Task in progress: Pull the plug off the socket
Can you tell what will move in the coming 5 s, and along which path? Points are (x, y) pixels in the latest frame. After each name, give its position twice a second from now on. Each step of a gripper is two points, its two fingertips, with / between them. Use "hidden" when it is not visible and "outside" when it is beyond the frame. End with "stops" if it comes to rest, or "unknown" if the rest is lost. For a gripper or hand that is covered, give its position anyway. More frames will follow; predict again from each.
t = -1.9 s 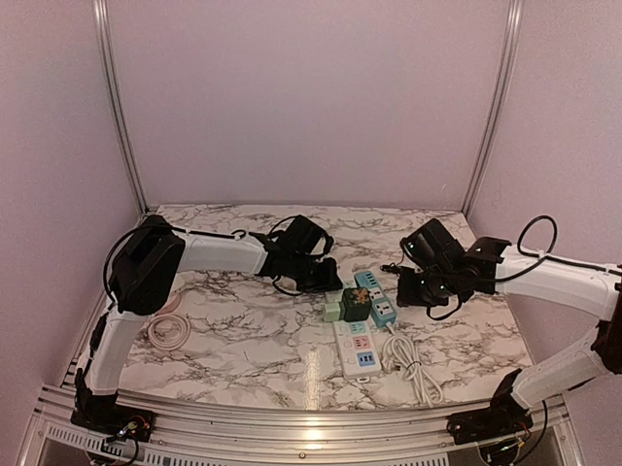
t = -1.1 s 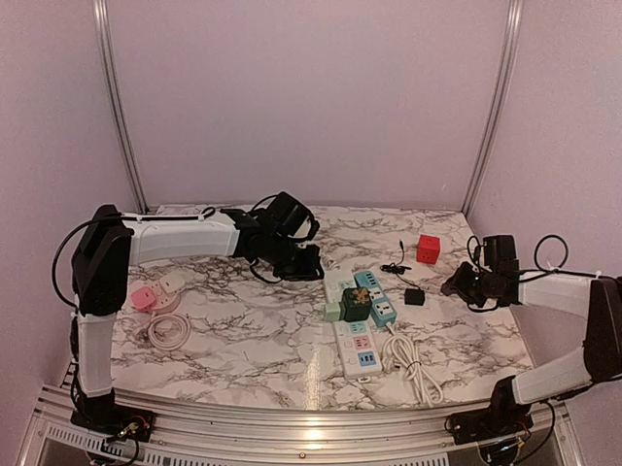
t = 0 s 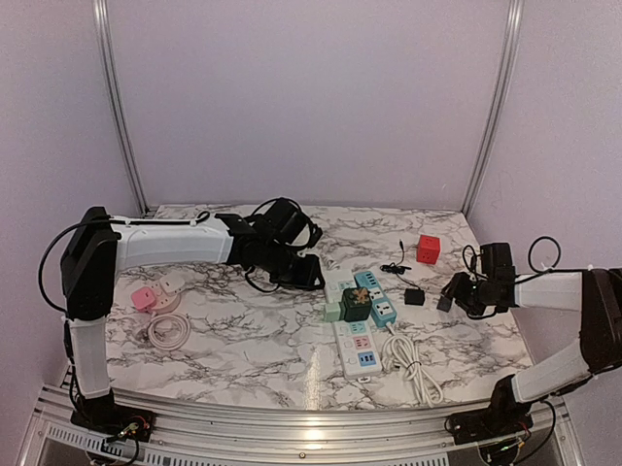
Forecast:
white power strip with colored sockets: (351, 322) (351, 322) (351, 322) (328, 324) (303, 324) (291, 323) stops
dark green cube socket: (356, 304) (356, 304) (356, 304) (332, 306) (306, 307) (293, 308) (293, 308) (293, 308) (293, 308) (296, 308) (298, 306)
light green plug: (333, 312) (333, 312) (333, 312) (309, 310) (283, 305) (269, 302) (269, 302) (269, 302) (270, 302) (273, 301) (276, 298)
robot's left gripper: (314, 285)/(323, 286) (331, 273)/(347, 278) (312, 293)/(329, 298) (261, 302)/(277, 305) (241, 314)/(256, 315) (249, 316)/(264, 315) (255, 323)/(269, 322) (256, 331)/(271, 330) (262, 329)/(276, 328) stops
robot's right gripper: (443, 290)/(457, 300) (420, 278)/(436, 284) (377, 292)/(390, 292) (325, 323)/(339, 319) (306, 319)/(329, 305) (284, 306)/(305, 283) (284, 314)/(301, 296) (283, 317)/(300, 300) (284, 317)/(299, 301) (288, 317)/(303, 301) (291, 315)/(307, 299)

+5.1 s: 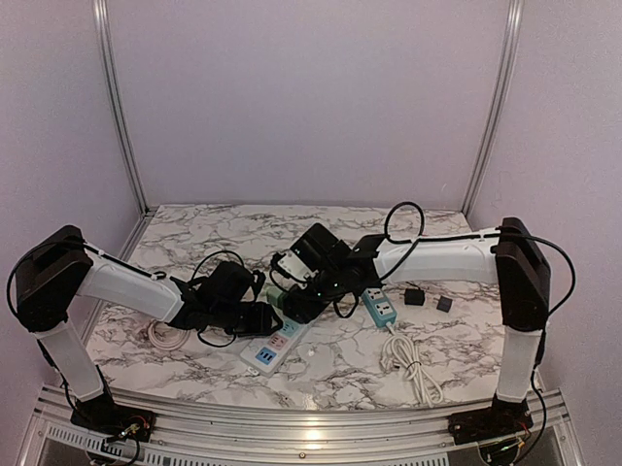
dark green cube socket: (298, 306) (305, 290) (320, 286) (322, 280) (321, 281) (323, 286) (327, 290) (327, 294) (324, 297) stops
light green plug: (276, 297) (283, 281) (298, 279) (299, 271) (294, 272) (294, 276) (297, 281) (298, 285) stops
robot's left gripper: (265, 329)/(280, 328) (265, 329)/(280, 328) (259, 301)/(276, 301) (269, 260)/(279, 262) (279, 262)/(282, 266) (282, 264)/(282, 266) (281, 263)/(280, 267) (288, 273)/(287, 279) (294, 280)/(293, 285) (296, 287)/(294, 290) (295, 287)/(294, 289)
robot's right gripper: (290, 312)/(306, 296) (295, 295)/(313, 280) (314, 293)/(329, 280) (318, 287)/(327, 275) (319, 290)/(323, 277) (319, 292)/(322, 280) (326, 297)/(329, 285) (324, 301)/(327, 290) (322, 301)/(323, 291) stops

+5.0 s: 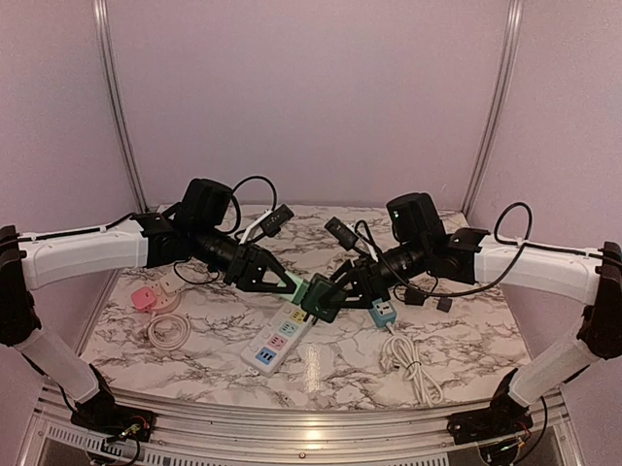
dark green cube socket: (323, 298) (320, 298) (324, 305) (334, 313) (340, 306) (348, 298) (370, 279) (375, 276) (390, 269) (420, 262) (445, 264)
light green plug: (294, 288) (293, 287) (286, 282) (275, 269) (273, 252) (281, 239) (286, 249) (286, 258) (283, 262) stops
robot's left gripper: (296, 287)/(294, 289) (293, 286)/(292, 288) (285, 278)/(284, 281) (275, 265)/(278, 267) (267, 241)/(275, 242) (278, 237)/(286, 234) (285, 251)/(292, 247) (283, 258)/(290, 255) (274, 263)/(291, 257) (260, 256)/(288, 249) (251, 226)/(281, 218)
robot's right gripper: (322, 303)/(320, 294) (320, 304)/(319, 294) (324, 309)/(323, 300) (333, 318)/(333, 309) (334, 309)/(339, 301) (343, 304)/(351, 296) (368, 276)/(382, 276) (369, 276)/(384, 276) (382, 268)/(397, 271) (414, 257)/(428, 266) (449, 256)/(459, 270)

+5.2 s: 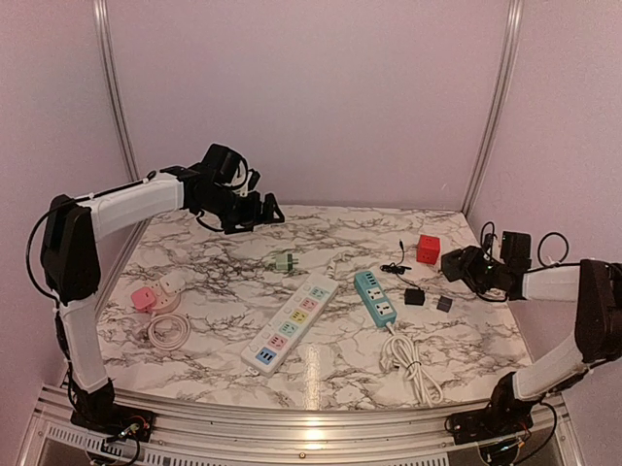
dark green cube socket: (456, 265) (451, 275) (450, 278) (450, 279) (455, 283) stops
round pale pink socket with cord: (163, 300) (163, 300) (163, 300) (163, 300) (163, 300) (163, 300) (163, 300) (168, 303) (174, 307) (178, 309) (196, 312)
pink plug: (144, 298) (144, 298) (144, 298) (144, 298) (144, 298) (144, 298) (144, 298) (148, 300) (154, 302) (158, 303) (179, 303)
white square plug: (172, 282) (172, 282) (172, 282) (172, 282) (172, 282) (172, 282) (172, 282) (178, 287) (187, 293) (191, 296) (211, 303)
robot's left gripper: (253, 228)/(283, 220) (253, 226)/(283, 218) (248, 228)/(278, 219) (237, 233)/(269, 225) (226, 239)/(258, 230) (164, 255)/(195, 239) (133, 278)/(159, 257) (155, 279)/(178, 258) (186, 282)/(212, 263) (138, 281)/(164, 260) (154, 305)/(179, 284)
robot's right gripper: (449, 257)/(459, 271) (445, 265)/(452, 279) (443, 269)/(453, 288) (449, 271)/(460, 290) (456, 275)/(467, 292) (459, 276)/(473, 292) (447, 265)/(465, 277) (442, 266)/(460, 278) (420, 265)/(440, 274) (402, 271)/(423, 278) (376, 273)/(398, 277)

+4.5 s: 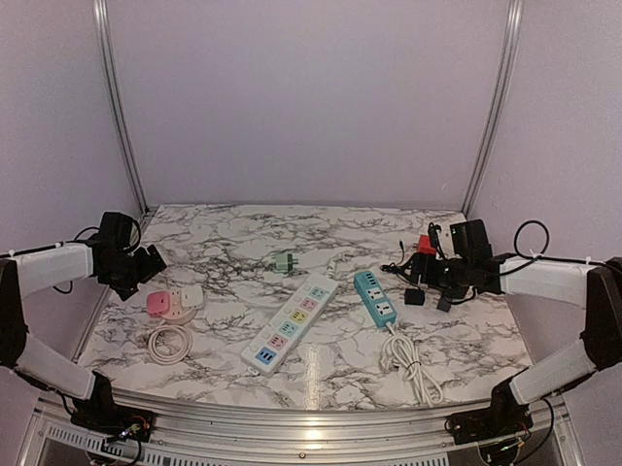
white power strip with colored sockets: (291, 323) (291, 323) (291, 323) (292, 324) (303, 330) (311, 334) stops
round pale pink socket with cord: (178, 309) (198, 312) (218, 315) (235, 322) (254, 334) (265, 339) (265, 340) (269, 339) (259, 323) (253, 320) (252, 325)
pink plug: (158, 303) (181, 303) (203, 304) (222, 309) (243, 319) (252, 323) (251, 322) (255, 319) (243, 305) (235, 306) (233, 313)
white square plug: (191, 296) (213, 303) (234, 311) (251, 320) (270, 332) (280, 338) (281, 339) (287, 338) (278, 318) (272, 313) (270, 318)
robot's left gripper: (137, 286)/(163, 265) (156, 306)/(180, 284) (195, 304)/(222, 286) (210, 316)/(237, 297) (231, 329)/(259, 309) (239, 328)/(268, 311) (236, 323)/(256, 314) (252, 319)/(257, 316) (243, 311)/(247, 308) (230, 313)/(234, 310) (230, 313)/(234, 310)
robot's right gripper: (400, 270)/(422, 277) (375, 273)/(397, 278) (337, 277)/(360, 279) (288, 294)/(310, 294) (290, 299)/(312, 300) (293, 306)/(314, 306) (292, 320)/(313, 317) (289, 320)/(310, 316) (285, 311)/(307, 306) (267, 302)/(283, 298) (265, 312)/(267, 312)

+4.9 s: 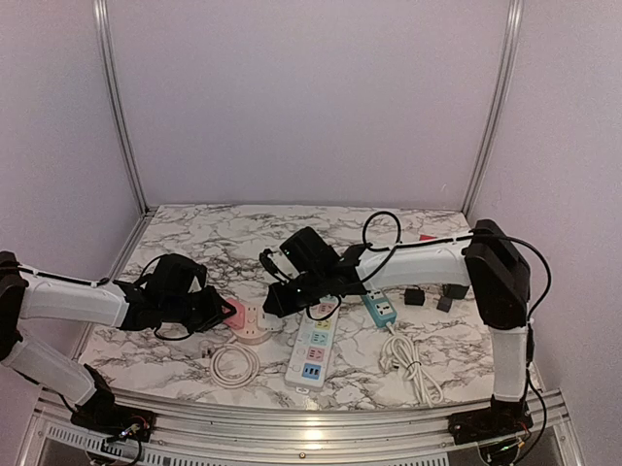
pink plug: (233, 314) (234, 313) (234, 312) (236, 309) (238, 306) (239, 306) (240, 307) (241, 294) (230, 281) (201, 280) (183, 289)
robot's left gripper: (230, 313)/(234, 310) (232, 312)/(236, 309) (232, 312)/(235, 309) (234, 309)/(236, 306) (236, 306)/(237, 302) (238, 307)/(239, 303) (239, 307)/(240, 303) (245, 284)/(245, 280) (229, 286)/(231, 283) (195, 277)/(200, 276) (180, 285)/(185, 285)
robot's right gripper: (265, 310)/(268, 309) (262, 315)/(262, 315) (262, 315)/(262, 315) (263, 313)/(263, 313) (265, 310)/(265, 310) (266, 308)/(266, 308) (266, 308)/(266, 308) (259, 309)/(259, 309) (258, 309)/(259, 309) (267, 302)/(267, 302) (288, 298)/(288, 298)

